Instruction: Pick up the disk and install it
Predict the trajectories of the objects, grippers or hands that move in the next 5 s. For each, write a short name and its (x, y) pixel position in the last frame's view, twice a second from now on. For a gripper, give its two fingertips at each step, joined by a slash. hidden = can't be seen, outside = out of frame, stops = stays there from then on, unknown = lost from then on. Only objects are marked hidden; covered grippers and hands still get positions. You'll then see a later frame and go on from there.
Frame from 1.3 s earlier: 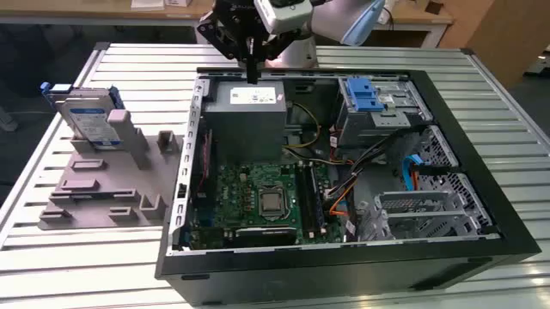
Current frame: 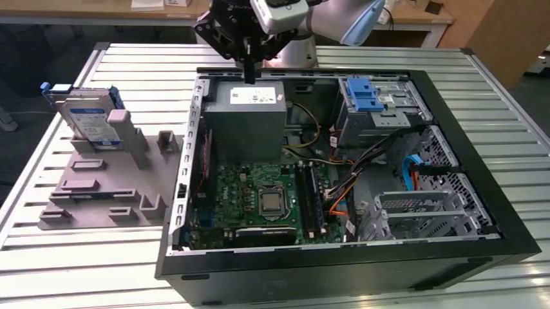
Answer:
gripper: (251, 81)/(250, 81) (250, 81)/(250, 81) (249, 81)/(249, 81) (249, 81)/(248, 81) (244, 83)/(243, 83) (242, 85)/(241, 85) (237, 86)/(237, 86) (236, 87)/(235, 87) stops

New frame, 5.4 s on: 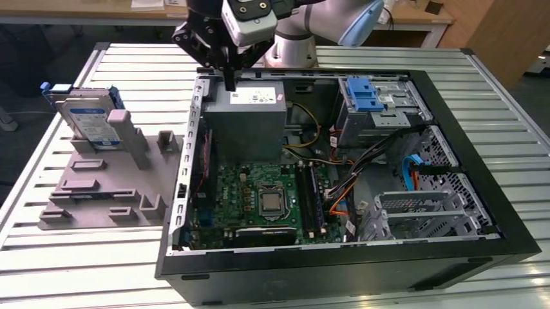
gripper: (232, 88)/(232, 88) (230, 89)/(230, 89) (226, 89)/(226, 89) (220, 88)/(220, 88) (219, 88)/(219, 88) stops

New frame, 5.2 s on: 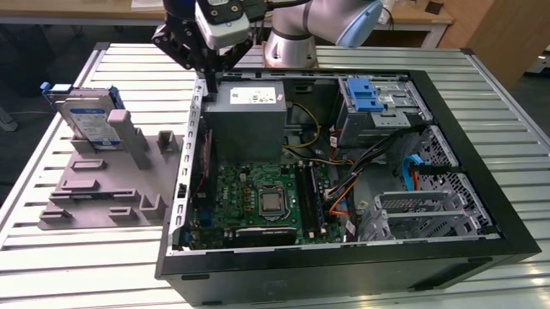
gripper: (215, 90)/(214, 90) (214, 90)/(213, 90) (213, 90)/(213, 90) (212, 91)/(212, 91) (212, 91)/(211, 91) (211, 91)/(210, 91) (209, 92)/(209, 92) (207, 92)/(207, 92) (204, 93)/(203, 93) (200, 93)/(200, 93) (198, 94)/(197, 94)

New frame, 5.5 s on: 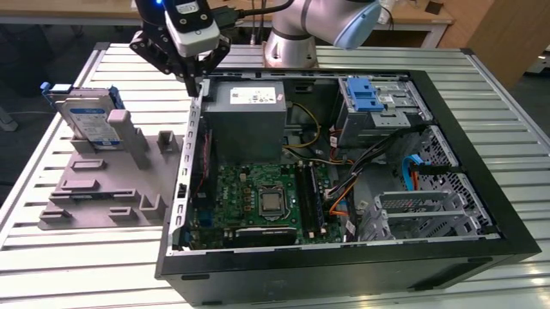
gripper: (196, 94)/(195, 94) (193, 94)/(193, 94) (192, 95)/(191, 95) (190, 95)/(190, 95) (189, 96)/(189, 96) (188, 96)/(187, 96) (187, 97)/(186, 97) (185, 97)/(185, 97) (184, 98)/(184, 98) stops

